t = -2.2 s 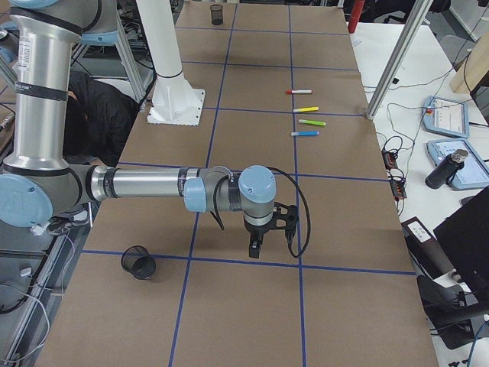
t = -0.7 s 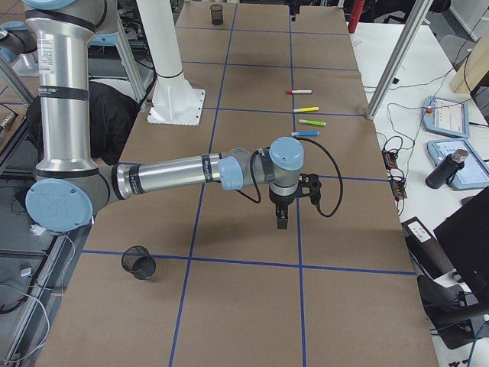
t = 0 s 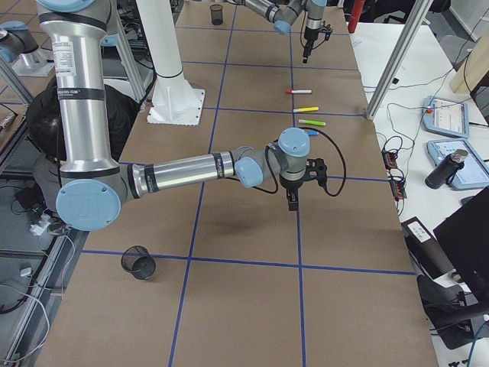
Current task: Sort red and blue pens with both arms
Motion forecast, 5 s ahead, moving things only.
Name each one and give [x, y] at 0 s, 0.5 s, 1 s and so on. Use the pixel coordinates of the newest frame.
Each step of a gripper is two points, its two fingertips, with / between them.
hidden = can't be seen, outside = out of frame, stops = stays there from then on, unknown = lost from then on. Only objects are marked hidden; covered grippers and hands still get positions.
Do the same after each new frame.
white pen with red cap: [299, 92] [299, 92] [299, 92] [299, 92] [299, 91] [300, 91] [302, 90] [306, 84] [303, 69] [296, 55] [290, 46]
robot's left gripper: [308, 56]/[304, 63] [304, 70]/[302, 78] [298, 81]/[297, 90] [294, 87]/[293, 95] [292, 90]/[291, 96] [291, 91]/[290, 97] [292, 92]/[292, 94] [297, 85]/[298, 87] [295, 71]/[295, 72] [284, 54]/[285, 55] [281, 45]/[281, 46]
robot's right gripper: [289, 186]/[292, 208] [303, 159]/[307, 178] [310, 148]/[314, 166] [312, 144]/[316, 162] [313, 142]/[317, 160] [313, 142]/[317, 160] [313, 142]/[317, 160] [315, 141]/[317, 159] [321, 133]/[323, 149] [315, 124]/[317, 138] [308, 125]/[310, 137]

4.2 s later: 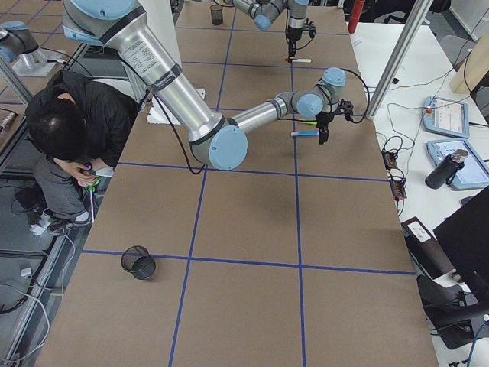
blue pen: [305, 134] [305, 134] [305, 134] [305, 133] [306, 132] [306, 131] [308, 131] [311, 130] [314, 130] [314, 132] [316, 139]
white pen with red cap: [299, 60] [293, 51] [288, 42] [285, 35] [285, 32] [286, 28] hidden hidden hidden hidden hidden
robot's left gripper: [290, 62]/[290, 63] [282, 48]/[283, 50] [280, 42]/[280, 44] [275, 32]/[275, 34] [276, 28]/[276, 30] [277, 28]/[276, 29] [275, 22]/[274, 23] [266, 7]/[266, 9] outside outside outside
robot's right gripper: [319, 128]/[321, 143] [311, 123]/[313, 136] [306, 126]/[308, 137] [302, 127]/[304, 137] [301, 130]/[302, 137] [300, 132]/[300, 135] [303, 125]/[303, 127] [305, 122]/[306, 125] [308, 128]/[309, 131] [308, 132]/[308, 135] [306, 132]/[307, 135]

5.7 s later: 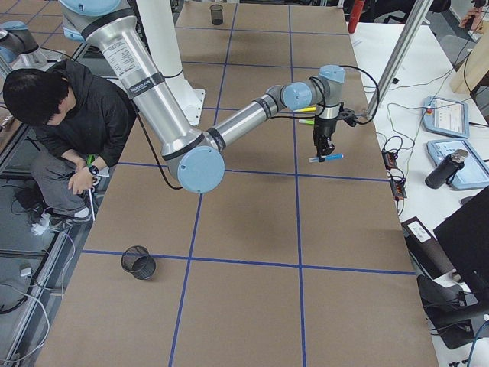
blue pen: [325, 158] [327, 169] [329, 180] [323, 192] [314, 206] [297, 221] [261, 236] [222, 252] [182, 268] [153, 269] [133, 256]
robot's right gripper: [319, 158]/[320, 161] [323, 174]/[326, 176] [325, 182]/[328, 184] [316, 192]/[319, 194] [307, 205]/[310, 208] [292, 223]/[295, 226] [253, 236]/[254, 241] [218, 248]/[218, 253] [177, 263]/[175, 268] [149, 262]/[146, 267] [130, 246]/[127, 251]

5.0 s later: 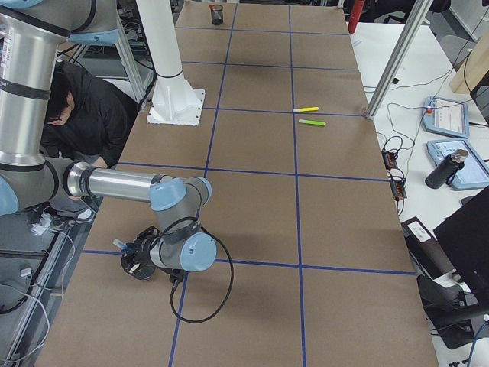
robot's right gripper: [129, 246]/[126, 251] [124, 246]/[120, 251] [126, 244]/[122, 248] [128, 236]/[124, 239] [126, 236]/[121, 240] [129, 233]/[111, 247] [153, 237]/[132, 259] [209, 241]/[191, 265] [273, 238]/[262, 265] [301, 220]/[295, 246] [304, 212]/[299, 238]

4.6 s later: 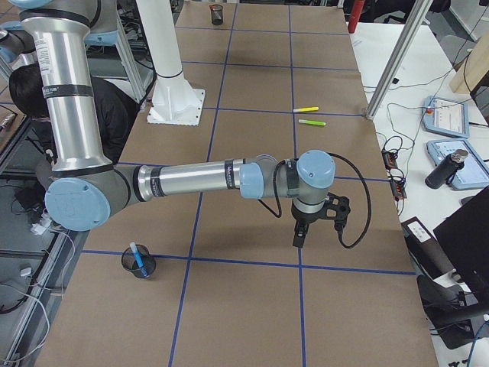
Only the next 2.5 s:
robot's right gripper: [304, 217]/[298, 242] [304, 212]/[299, 238] [295, 222]/[289, 248] [278, 235]/[272, 262] [280, 232]/[273, 258] [279, 226]/[272, 252]

